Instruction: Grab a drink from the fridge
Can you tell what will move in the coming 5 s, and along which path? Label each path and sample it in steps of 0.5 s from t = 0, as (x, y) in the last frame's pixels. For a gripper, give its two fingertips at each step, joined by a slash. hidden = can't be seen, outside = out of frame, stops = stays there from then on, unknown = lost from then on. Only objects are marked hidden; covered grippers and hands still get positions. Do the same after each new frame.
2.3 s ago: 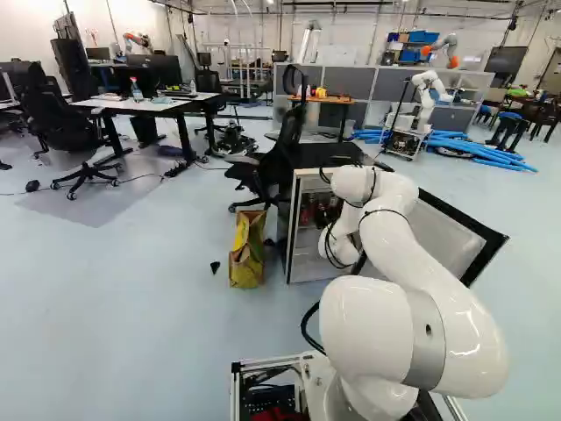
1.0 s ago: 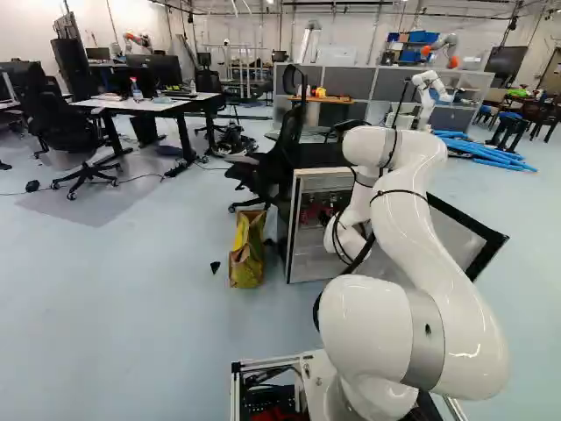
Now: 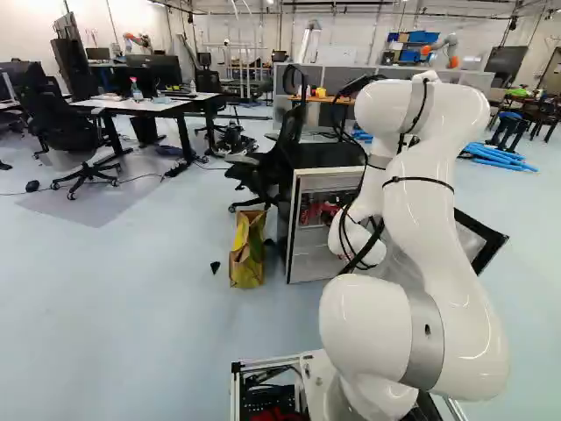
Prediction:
red soda can: (330, 212) (334, 212) (336, 211) (339, 206) (341, 198) (342, 189) (342, 181) (341, 172) (341, 165) (340, 160) (338, 157)
robot's right gripper: (322, 210)/(332, 211) (323, 211)/(334, 211) (327, 211)/(339, 211) (329, 204)/(342, 205) (330, 195)/(343, 196) (330, 184)/(342, 184) (330, 175)/(342, 174) (331, 168)/(343, 167) (331, 161)/(343, 160) (331, 156)/(342, 155) (329, 158)/(340, 157)

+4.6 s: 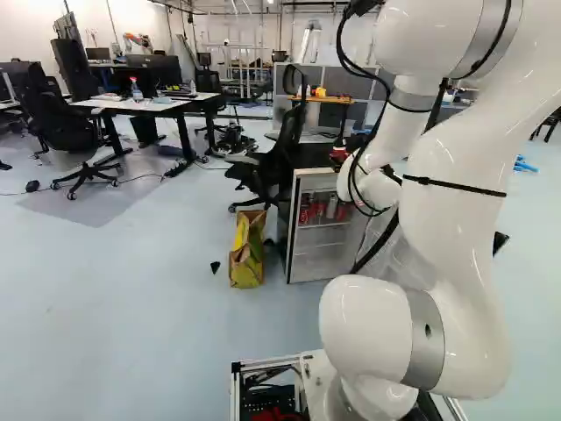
robot's right gripper: (330, 157)/(342, 155) (329, 158)/(340, 157) (331, 158)/(341, 158) (329, 158)/(343, 157) (323, 160)/(352, 158) (326, 163)/(356, 161) (331, 164)/(363, 163) (343, 163)/(377, 162) (358, 168)/(395, 168) (373, 172)/(411, 173) (387, 176)/(427, 178)

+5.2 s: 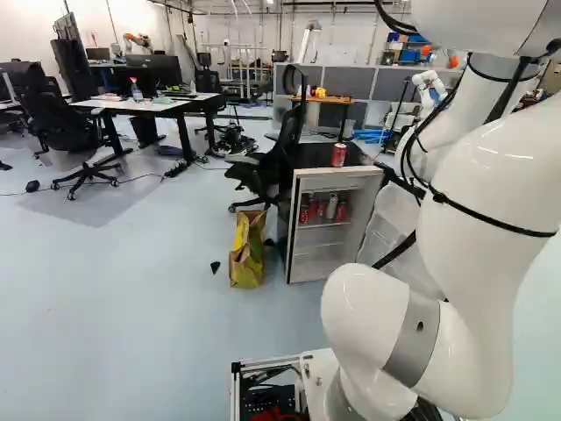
robot's right gripper: (393, 176)/(434, 179) (410, 173)/(454, 179) (427, 174)/(472, 184) (436, 174)/(480, 189) (437, 174)/(479, 192) (432, 176)/(470, 197) (429, 177)/(465, 200) (436, 176)/(471, 198) (439, 185)/(473, 208) (436, 193)/(469, 216) (434, 197)/(466, 220)

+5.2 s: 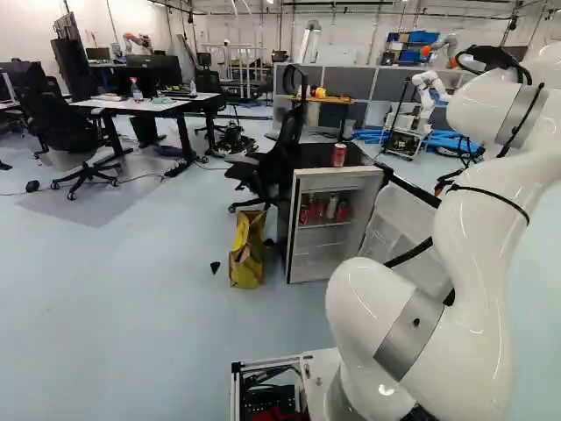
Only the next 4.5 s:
mini fridge door: (422, 244) (422, 244) (422, 244) (421, 244) (416, 245) (411, 247) (405, 248) (396, 250) (386, 251) (375, 252)
robot's right gripper: (434, 197)/(467, 220) (434, 199)/(467, 223) (434, 201)/(467, 226) (433, 204)/(467, 229) (432, 206)/(466, 233) (429, 209)/(464, 236) (424, 212)/(460, 240) (417, 215)/(453, 243) (408, 217)/(444, 246) (398, 219)/(434, 248)

